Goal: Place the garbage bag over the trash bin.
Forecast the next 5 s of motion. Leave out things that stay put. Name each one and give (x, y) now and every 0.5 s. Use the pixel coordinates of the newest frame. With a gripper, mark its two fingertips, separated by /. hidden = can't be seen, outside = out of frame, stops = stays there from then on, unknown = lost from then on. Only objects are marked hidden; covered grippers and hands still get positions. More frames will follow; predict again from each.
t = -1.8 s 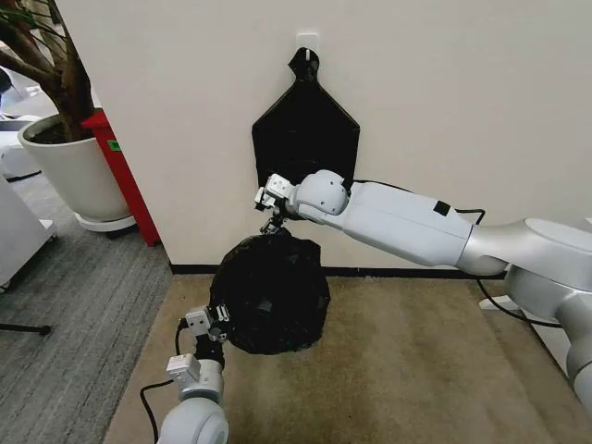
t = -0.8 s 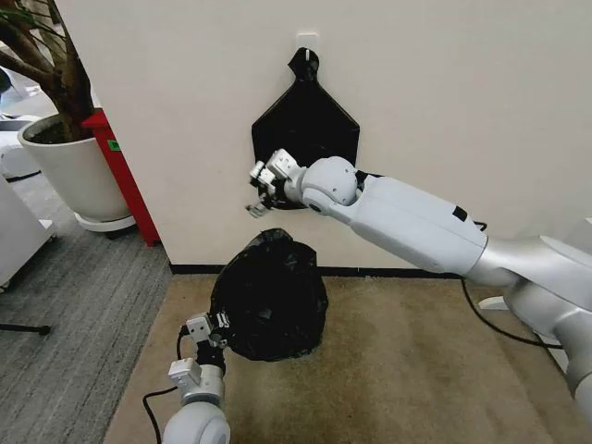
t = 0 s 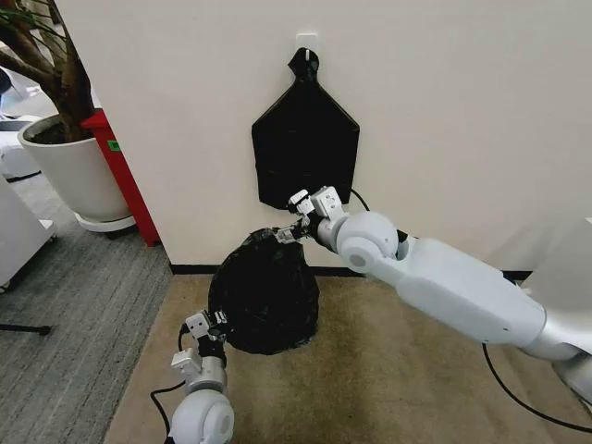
black garbage bag: (265, 292) (265, 293) (265, 295) (265, 294) (268, 293) (268, 290) (267, 291) (273, 293) (287, 290) (295, 289) (301, 289)
white trash bin: (265, 299) (266, 300) (266, 300) (266, 299) (269, 298) (269, 294) (268, 295) (274, 297) (287, 293) (296, 293) (301, 292)
robot's left gripper: (215, 299)/(216, 299) (214, 299)/(214, 298) (215, 300)/(215, 299) (216, 300)/(216, 299) (215, 298)/(216, 298) (216, 293)/(216, 293) (215, 289)/(215, 289) (224, 299)/(224, 298) (244, 289)/(245, 289) (250, 285)/(251, 285) (253, 285)/(254, 285)
robot's right gripper: (304, 207)/(275, 226) (319, 225)/(292, 245) (319, 227)/(291, 247) (312, 233)/(285, 255) (331, 231)/(304, 250) (341, 241)/(316, 258) (348, 254)/(324, 270) (325, 222)/(295, 240) (289, 257)/(269, 267) (291, 280)/(290, 281) (297, 282)/(297, 282)

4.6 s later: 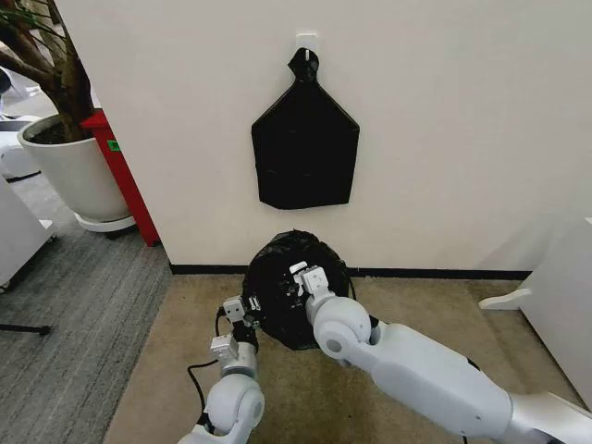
robot's right gripper: (292, 280)/(292, 280) (298, 282)/(297, 282) (304, 280)/(304, 280) (308, 271)/(308, 272) (296, 291)/(296, 291) (310, 267)/(310, 267) (291, 285)/(291, 286) (297, 278)/(297, 278) (300, 275)/(300, 275) (280, 275)/(280, 275) (294, 231)/(279, 237)

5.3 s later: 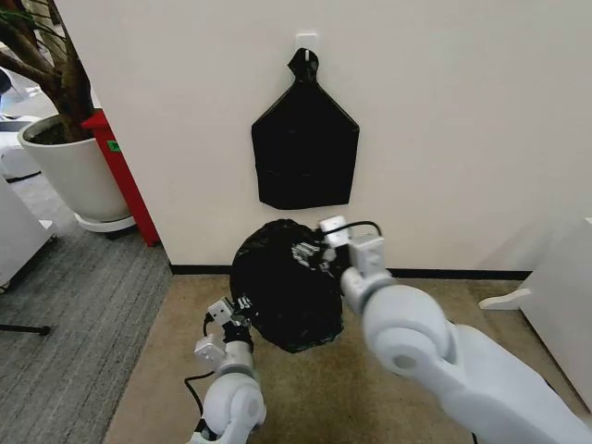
black garbage bag: (287, 285) (289, 279) (289, 280) (287, 274) (284, 269) (284, 274) (283, 279) (287, 288) (294, 306) (301, 312) (301, 311)
white trash bin: (287, 288) (288, 282) (288, 283) (285, 277) (283, 272) (283, 277) (283, 282) (287, 290) (294, 309) (301, 314) (301, 314)
robot's left gripper: (240, 287)/(241, 287) (244, 295)/(244, 295) (248, 302)/(248, 301) (247, 298)/(247, 298) (247, 295)/(247, 295) (248, 300)/(249, 300) (247, 304)/(247, 304) (249, 307)/(249, 306) (251, 311)/(251, 311) (256, 307)/(256, 307) (252, 306)/(253, 306)
robot's right gripper: (322, 225)/(293, 234) (374, 259)/(337, 254) (371, 311)/(336, 302) (376, 318)/(342, 309) (375, 314)/(344, 306) (369, 315)/(336, 308) (360, 307)/(325, 302) (364, 252)/(327, 253) (328, 218)/(295, 234) (298, 183)/(278, 212) (285, 199)/(279, 231)

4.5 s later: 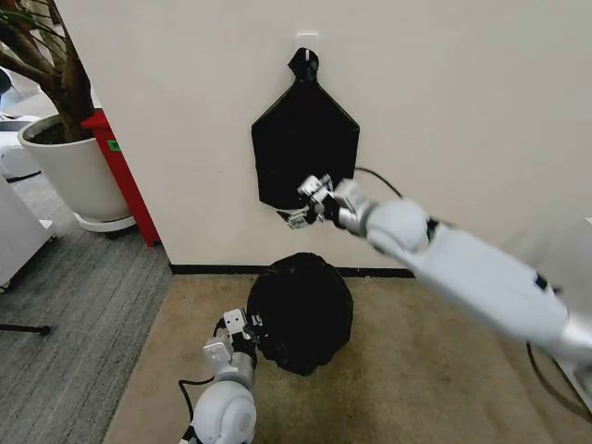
black garbage bag: (301, 312) (301, 311) (301, 311) (300, 312) (298, 312) (296, 314) (299, 310) (300, 310) (298, 307) (303, 309) (317, 318)
white trash bin: (301, 314) (301, 314) (301, 314) (300, 314) (298, 314) (296, 317) (299, 313) (300, 313) (298, 310) (303, 312) (317, 322)
robot's left gripper: (256, 307)/(256, 307) (252, 306)/(253, 306) (256, 304)/(256, 304) (255, 301)/(255, 301) (253, 302)/(254, 301) (252, 299)/(253, 299) (254, 297)/(254, 297) (255, 298)/(256, 298) (253, 300)/(253, 300) (259, 311)/(260, 310) (277, 324)/(278, 324)
robot's right gripper: (298, 183)/(278, 212) (285, 199)/(279, 231) (295, 224)/(299, 255) (295, 228)/(301, 257) (294, 230)/(299, 259) (290, 232)/(296, 261) (284, 231)/(290, 259) (282, 230)/(288, 259) (271, 210)/(273, 241) (286, 159)/(264, 185) (302, 186)/(272, 203)

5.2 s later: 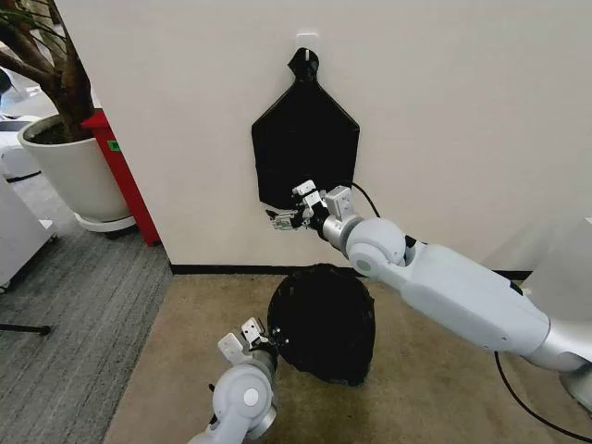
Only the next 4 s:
robot's left gripper: (280, 329)/(280, 328) (276, 336)/(276, 336) (268, 338)/(282, 328) (236, 320)/(265, 306) (239, 300)/(268, 289) (228, 263)/(258, 259) (219, 246)/(249, 244) (218, 256)/(249, 254) (216, 255)/(247, 252)
robot's right gripper: (298, 192)/(269, 209) (291, 198)/(262, 217) (286, 198)/(258, 218) (337, 197)/(306, 208) (347, 216)/(315, 225) (394, 230)/(360, 230) (416, 252)/(380, 250) stops

